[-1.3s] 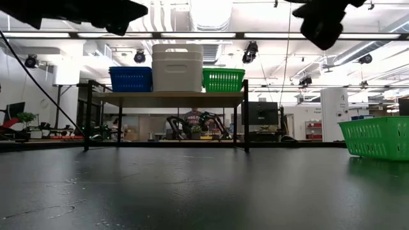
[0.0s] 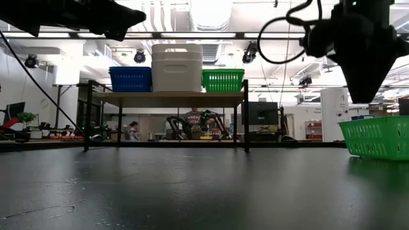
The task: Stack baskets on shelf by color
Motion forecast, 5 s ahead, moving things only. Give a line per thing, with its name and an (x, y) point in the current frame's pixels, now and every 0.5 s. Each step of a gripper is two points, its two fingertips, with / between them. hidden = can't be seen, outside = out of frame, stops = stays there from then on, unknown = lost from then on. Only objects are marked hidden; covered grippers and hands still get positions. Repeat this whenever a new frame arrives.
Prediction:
green plastic basket: (382, 138) (382, 138) (373, 131) (363, 124) (301, 66) (240, 8) (233, 36) (226, 64) (223, 76) stops
left gripper: (146, 17)/(144, 15) (146, 17)/(144, 15) (146, 18)/(144, 16) (146, 18)/(144, 16) (145, 17)/(144, 15) (145, 17)/(144, 15) (145, 17)/(144, 15) (145, 17)/(144, 15) (138, 17)/(137, 16) (126, 21)/(124, 19) (110, 25)/(109, 23)
right gripper: (367, 103)/(356, 103) (368, 113)/(356, 113) (368, 114)/(360, 114) (369, 116)/(365, 114) outside outside outside (232, 68)/(230, 67) (231, 56)/(230, 55) (232, 34)/(233, 33) (256, 13)/(257, 16)

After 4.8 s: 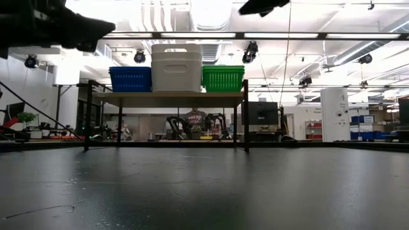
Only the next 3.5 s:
left gripper: (116, 27)/(114, 26) (101, 21)/(100, 19) (101, 23)/(100, 22) (101, 26)/(100, 24) stops
right gripper: (240, 11)/(242, 14) (280, 15)/(281, 18) (295, 16)/(297, 19) (311, 17)/(312, 20) (327, 18)/(328, 20) stops

